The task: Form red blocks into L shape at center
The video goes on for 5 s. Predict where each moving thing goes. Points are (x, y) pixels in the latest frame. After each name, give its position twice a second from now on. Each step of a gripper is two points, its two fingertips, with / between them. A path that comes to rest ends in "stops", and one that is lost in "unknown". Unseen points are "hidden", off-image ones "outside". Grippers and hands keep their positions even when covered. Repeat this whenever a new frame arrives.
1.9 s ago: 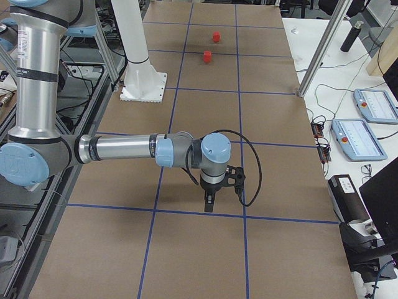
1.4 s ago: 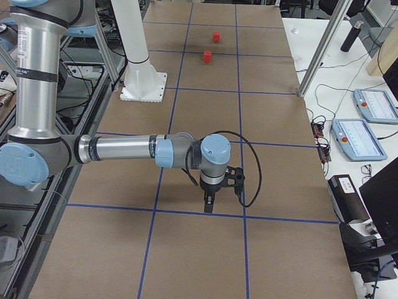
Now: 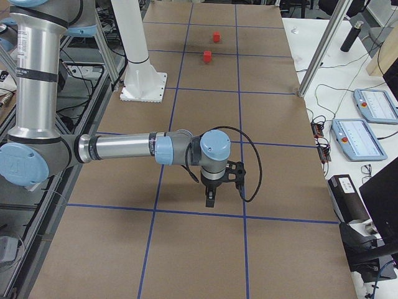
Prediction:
red cube: (207, 57) (207, 57) (207, 57) (207, 57) (207, 57) (207, 57) (207, 57) (207, 57) (206, 57) (209, 58) (221, 67)
robot's left gripper: outside outside (231, 0)/(229, 6) (227, 17)/(225, 22) (217, 36)/(217, 43) (211, 45)/(212, 52) (210, 48)/(210, 55) (209, 50)/(209, 57) (208, 53)/(208, 59) (209, 54)/(209, 59) (223, 66)/(223, 70)
robot's right gripper: (211, 181)/(210, 203) (216, 175)/(216, 197) (222, 167)/(223, 188) stops

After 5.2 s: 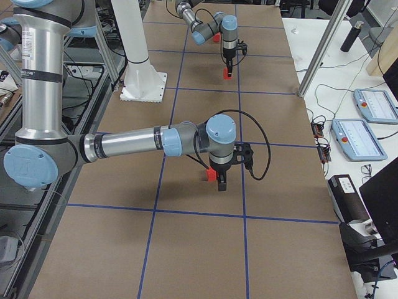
red cube: (227, 73) (226, 81) (225, 85) stops
red cube: (212, 173) (212, 173) (212, 173) (212, 173) (212, 173) (212, 173) (212, 173) (212, 173) (212, 173) (212, 173) (219, 164)
robot's left gripper: (228, 71)/(229, 76) (229, 80)/(229, 85) (227, 83)/(227, 88) (226, 85)/(226, 90) (226, 84)/(226, 91) (232, 75)/(232, 83) (236, 58)/(237, 66) (237, 53)/(237, 61) stops
robot's right gripper: (220, 166)/(222, 187) (219, 166)/(221, 187) (219, 167)/(221, 188) (219, 167)/(221, 188) (219, 167)/(221, 188) (224, 162)/(226, 182) (222, 151)/(224, 169) (219, 156)/(222, 173) (215, 159)/(219, 175) (210, 165)/(214, 181) (211, 166)/(214, 178)

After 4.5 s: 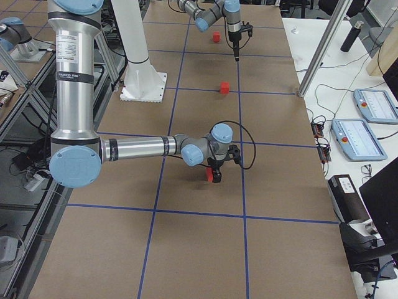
red cube: (212, 173) (219, 163) (226, 154) (237, 122) (244, 90) (233, 81) (218, 82) (206, 83) (212, 85) stops
robot's left gripper: (237, 53)/(237, 61) (237, 53)/(237, 61) (235, 49)/(235, 57) (229, 35)/(228, 42) (227, 27)/(225, 34) stops
robot's right gripper: (210, 165)/(214, 181) (211, 166)/(214, 178) (222, 154)/(225, 163) (245, 115)/(247, 123) (246, 86)/(247, 93) (228, 75)/(228, 82) (210, 77)/(210, 82) (206, 79)/(206, 85) (213, 82)/(213, 88) (215, 84)/(215, 89) (216, 83)/(216, 89)

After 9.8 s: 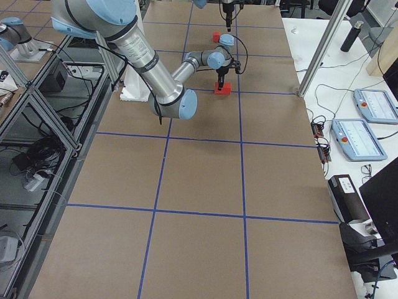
red cube: (216, 37) (216, 37) (216, 37) (216, 37) (216, 37) (216, 37) (216, 37) (216, 37) (216, 37) (220, 35) (227, 33)
robot's left gripper: (230, 24)/(229, 31) (230, 24)/(229, 31) (230, 24)/(229, 31) (225, 23)/(224, 30) (219, 23)/(219, 30) (219, 26)/(219, 32) (220, 27)/(220, 34) (219, 29)/(219, 35) (217, 32)/(218, 38) (218, 34)/(218, 39) (223, 30)/(224, 34)
robot's right gripper: (219, 84)/(219, 90) (220, 83)/(220, 90) (224, 77)/(224, 86) (239, 69)/(238, 80) (254, 94)/(258, 106) (255, 104)/(259, 116) stops

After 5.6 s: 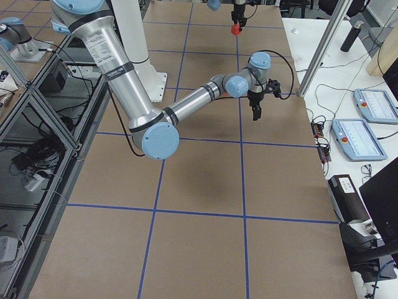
red cube: (236, 29) (233, 44) (231, 58) hidden hidden hidden hidden hidden hidden hidden hidden
robot's left gripper: (235, 27)/(239, 30) (230, 44)/(237, 46) (228, 59)/(236, 61) (229, 68)/(237, 69) (228, 71)/(236, 71) (227, 75)/(235, 75) (225, 78)/(232, 78) (223, 79)/(230, 79) stops
robot's right gripper: (252, 107)/(256, 120) (245, 105)/(248, 119) (243, 105)/(247, 119) stops

